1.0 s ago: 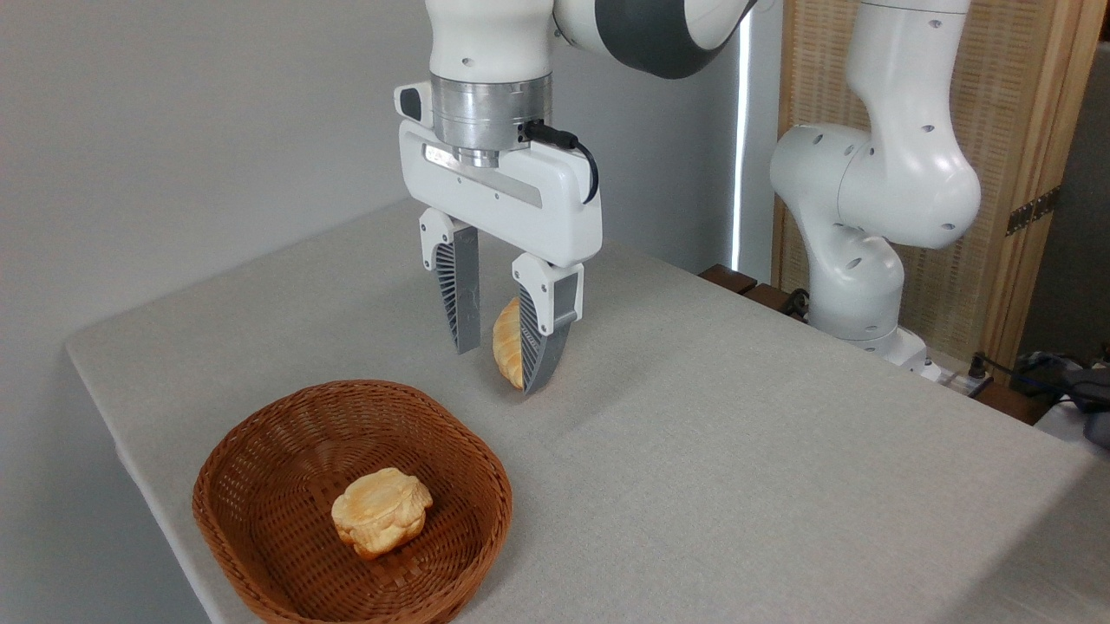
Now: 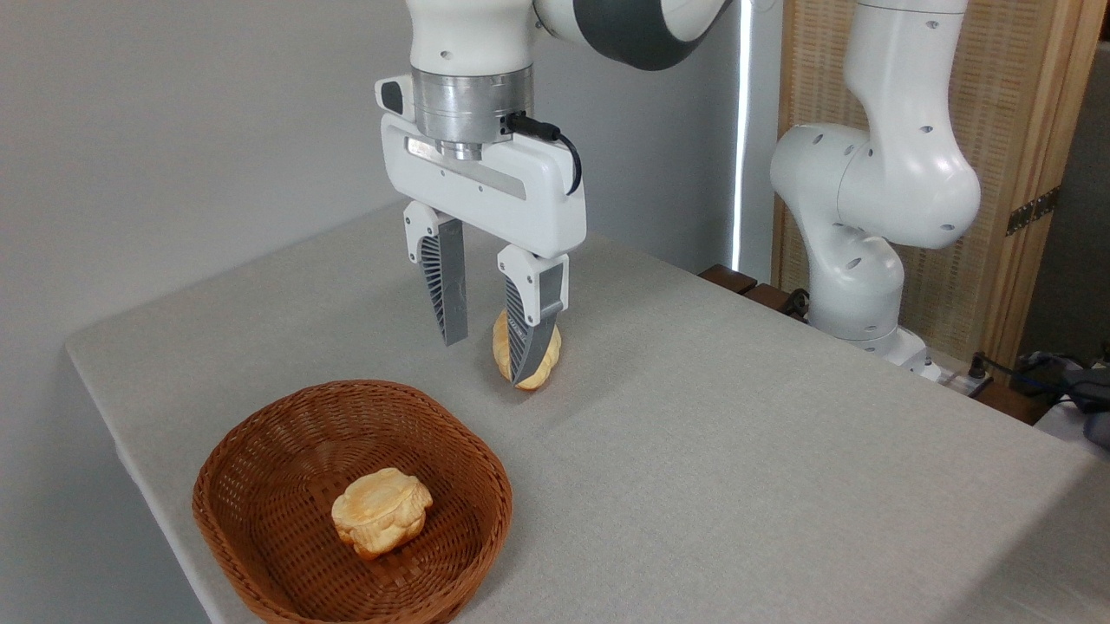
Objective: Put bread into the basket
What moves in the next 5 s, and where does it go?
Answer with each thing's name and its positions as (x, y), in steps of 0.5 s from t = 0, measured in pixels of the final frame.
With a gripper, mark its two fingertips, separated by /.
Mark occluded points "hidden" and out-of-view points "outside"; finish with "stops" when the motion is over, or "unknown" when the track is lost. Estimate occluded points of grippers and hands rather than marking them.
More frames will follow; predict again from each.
long golden bread loaf: (525, 343) (525, 343) (525, 343) (527, 343) (531, 340) (525, 333) (511, 324) (496, 315) (422, 314) (355, 398) (342, 437)
robot gripper: (454, 341)/(522, 383) (465, 341)/(536, 365) (475, 340)/(550, 347) (478, 346)/(547, 354) (489, 352)/(554, 359) (491, 346)/(546, 354) (482, 332)/(524, 343) (474, 319)/(503, 333) (395, 319)/(421, 341) (327, 391)/(353, 421) (314, 403)/(353, 436)

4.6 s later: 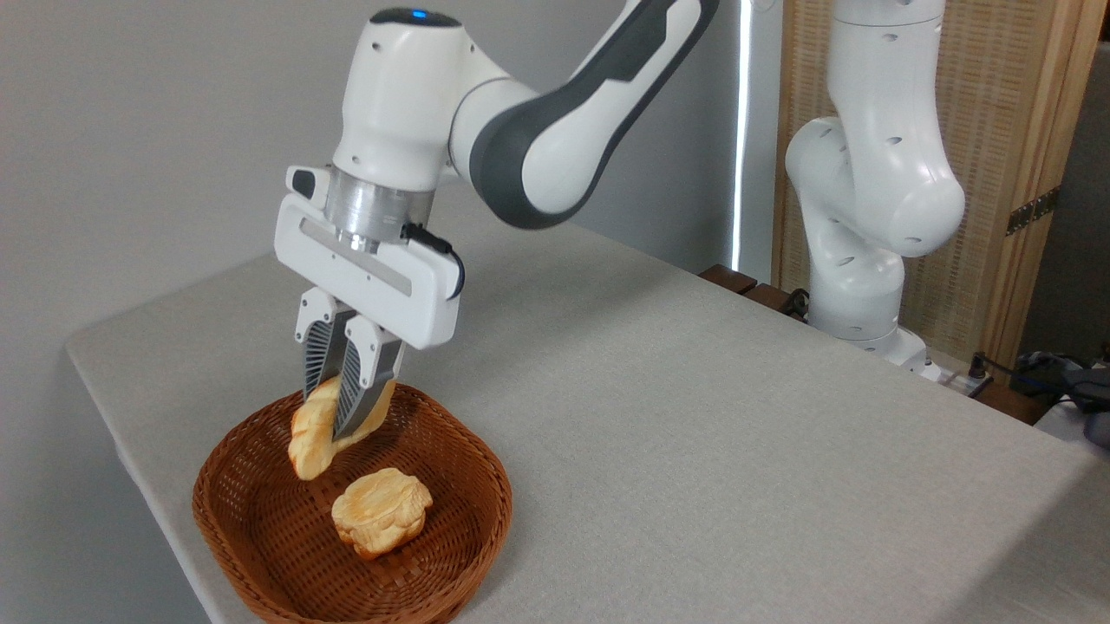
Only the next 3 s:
long golden bread loaf: (342, 419) (342, 442) (343, 464) (343, 482) stops
robot gripper: (314, 409)/(340, 440) (314, 402)/(357, 435) (314, 394)/(373, 430) (329, 383)/(399, 422) (402, 359)/(463, 398) (416, 355)/(477, 397) (421, 360)/(487, 403)

